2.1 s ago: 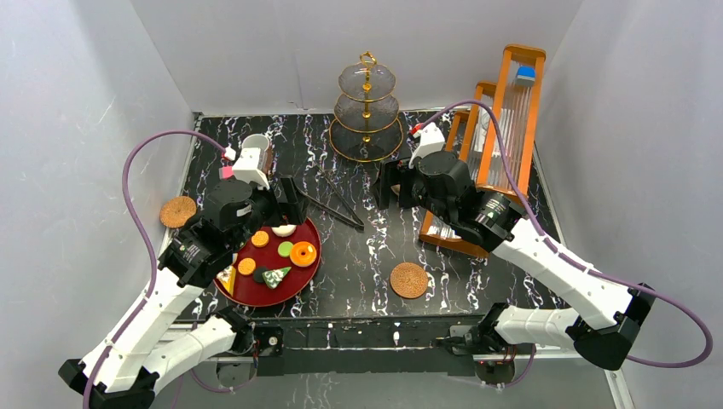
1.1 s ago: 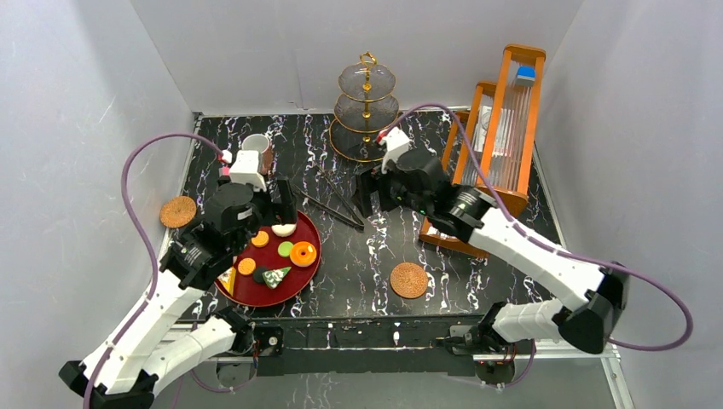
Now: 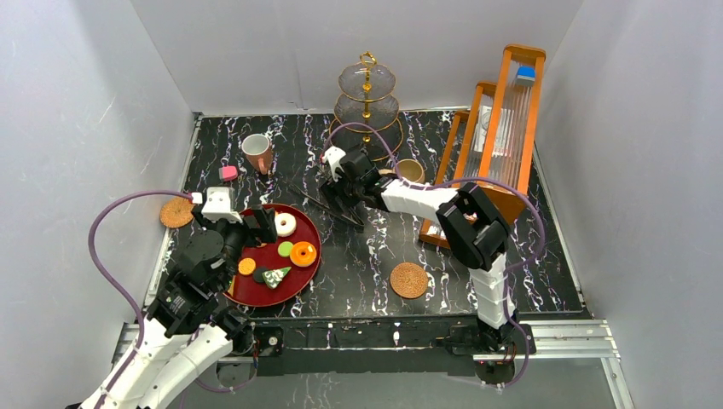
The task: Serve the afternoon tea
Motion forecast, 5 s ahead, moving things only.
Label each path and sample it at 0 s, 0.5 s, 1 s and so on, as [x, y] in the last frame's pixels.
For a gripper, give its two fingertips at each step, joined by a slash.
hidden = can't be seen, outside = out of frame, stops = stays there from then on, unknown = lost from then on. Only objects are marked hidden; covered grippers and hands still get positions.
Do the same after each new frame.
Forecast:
metal tongs: [336, 204] [336, 204] [335, 205] [337, 210] [343, 214] [346, 216] [349, 214] [350, 212] [345, 211] [337, 224] [338, 237]
robot's right gripper: [329, 207]/[348, 190] [321, 210]/[339, 191] [324, 211]/[339, 194] [325, 209]/[337, 196] [337, 218]/[350, 206] [336, 218]/[350, 204] [343, 219]/[355, 208] [346, 214]/[358, 204] [341, 217]/[353, 207] [334, 235]/[345, 224] [338, 250]/[346, 240]

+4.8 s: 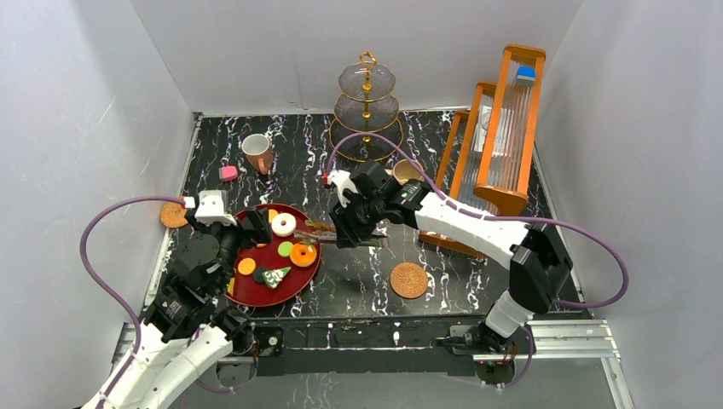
metal tongs: [338, 235] [339, 242] [339, 244] [339, 244] [339, 244] [339, 242] [339, 234] [329, 214] [331, 197] [350, 167] [388, 136]
orange donut: [303, 254] [303, 254] [303, 254] [303, 255] [301, 255] [303, 254] [303, 244] [288, 219] [294, 198] [313, 159] [355, 116]
robot's left gripper: [231, 208]/[266, 207] [231, 208]/[266, 207] [231, 208]/[266, 207] [230, 208]/[266, 207] [229, 208]/[264, 207] [228, 208]/[264, 207] [229, 208]/[265, 207] [231, 206]/[266, 203] [229, 205]/[264, 202] [238, 205]/[271, 204] [248, 206]/[282, 208]
robot's right gripper: [337, 245]/[346, 234] [338, 251]/[346, 241] [338, 254]/[346, 244] [338, 252]/[347, 242] [339, 253]/[345, 246] [340, 249]/[346, 242] [339, 242]/[345, 235] [324, 221]/[331, 215] [321, 202]/[328, 196] [343, 172]/[351, 168] [384, 131]/[393, 128]

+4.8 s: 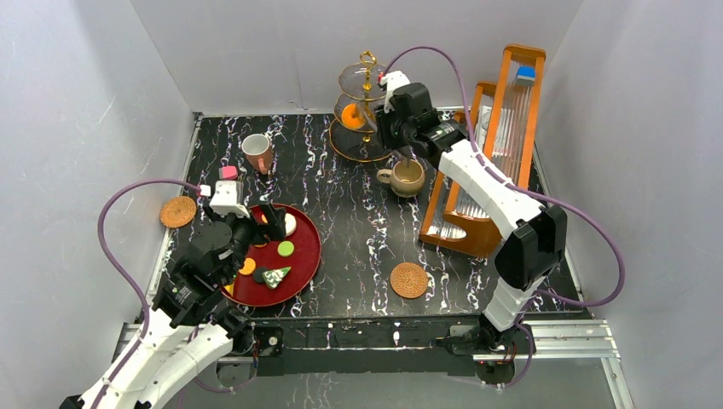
metal tongs: [386, 137] [390, 134] [399, 126] [410, 116] [419, 106] [416, 100] [413, 96] [411, 93] [411, 93] [417, 101] [414, 137]
orange donut: [354, 116] [357, 114] [366, 106] [378, 93] [389, 82] [387, 78] [385, 73] stops
robot's right gripper: [376, 138]/[386, 135] [384, 132]/[393, 129] [383, 132]/[392, 129] [399, 119]/[408, 117] [411, 111]/[420, 110] [412, 102]/[422, 101] [406, 100]/[414, 99] [404, 96]/[416, 95] [403, 98]/[417, 97] [408, 103]/[421, 101] [408, 140]/[420, 138]

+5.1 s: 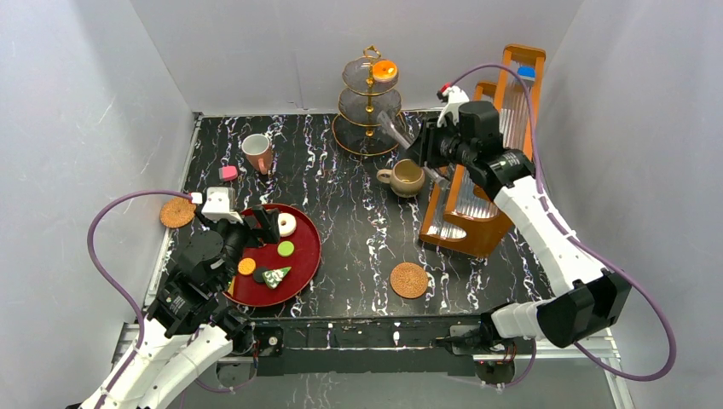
metal tongs: [412, 148] [357, 199] [330, 228] [322, 231] [317, 233] [315, 233] [314, 233] [312, 233] [315, 227] [324, 208] [348, 157]
white donut: [284, 225] [284, 225] [284, 225] [284, 225] [283, 225] [282, 224] [281, 224] [280, 225] [280, 221] [284, 196] [309, 134]
robot's right gripper: [403, 153]/[414, 151] [353, 207]/[362, 204] [324, 235]/[334, 233] [319, 240]/[330, 238] [313, 238]/[326, 236] [311, 238]/[324, 237] [310, 239]/[323, 238] [310, 240]/[320, 239] [311, 235]/[319, 234] [318, 211]/[326, 209] [341, 156]/[349, 156]

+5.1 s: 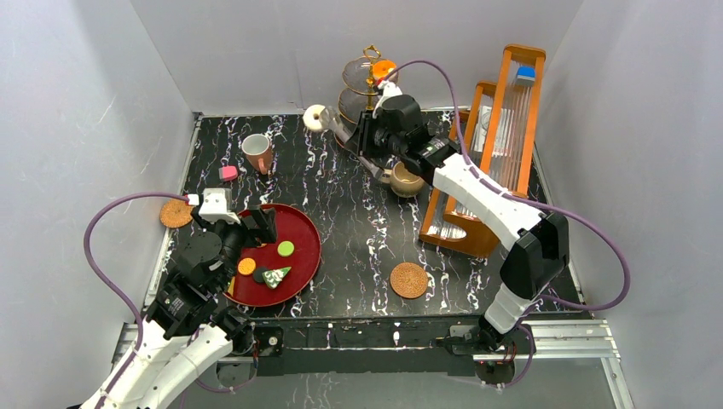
metal tongs: [355, 143] [370, 111] [385, 92] [380, 92] [377, 98] [375, 98] [372, 97] [372, 94] [381, 89] [379, 134] [358, 190]
white donut: [316, 118] [343, 79] [365, 54] [359, 55] [356, 64] [356, 64] [355, 67] [355, 72] stops
robot's right gripper: [346, 145]/[354, 144] [365, 115]/[374, 115] [381, 93]/[390, 94] [375, 95]/[384, 95] [372, 101]/[381, 101] [370, 100]/[379, 101] [367, 99]/[379, 99] [365, 99]/[379, 98] [372, 87]/[386, 86] [373, 134]/[386, 131] [352, 193]/[363, 187]

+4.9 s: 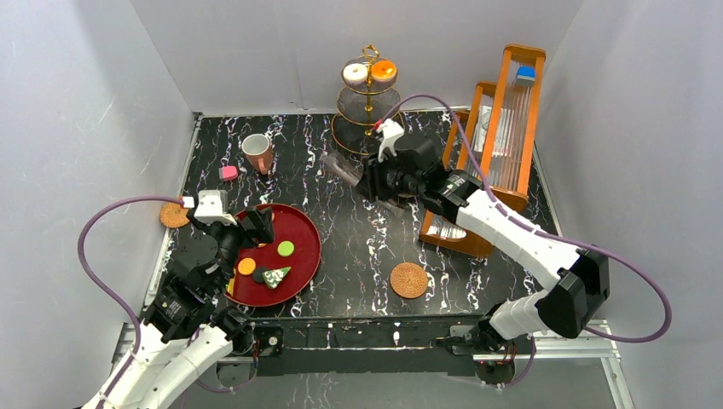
metal tongs: [361, 184] [335, 229] [323, 253] [318, 252] [319, 254] [320, 254] [321, 254] [321, 255] [322, 256] [327, 244] [345, 190]
round green cookie: [286, 249] [286, 249] [286, 249] [286, 249] [287, 246] [288, 244] [290, 243] [289, 245] [289, 245] [293, 232] [314, 167]
robot's right gripper: [354, 190]/[365, 185] [334, 240]/[343, 231] [324, 262]/[332, 251] [316, 261]/[325, 249] [318, 262]/[326, 250] [318, 261]/[326, 250] [319, 261]/[328, 249] [319, 264]/[329, 251] [320, 266]/[329, 253] [321, 259]/[329, 249] [340, 190]/[350, 183]

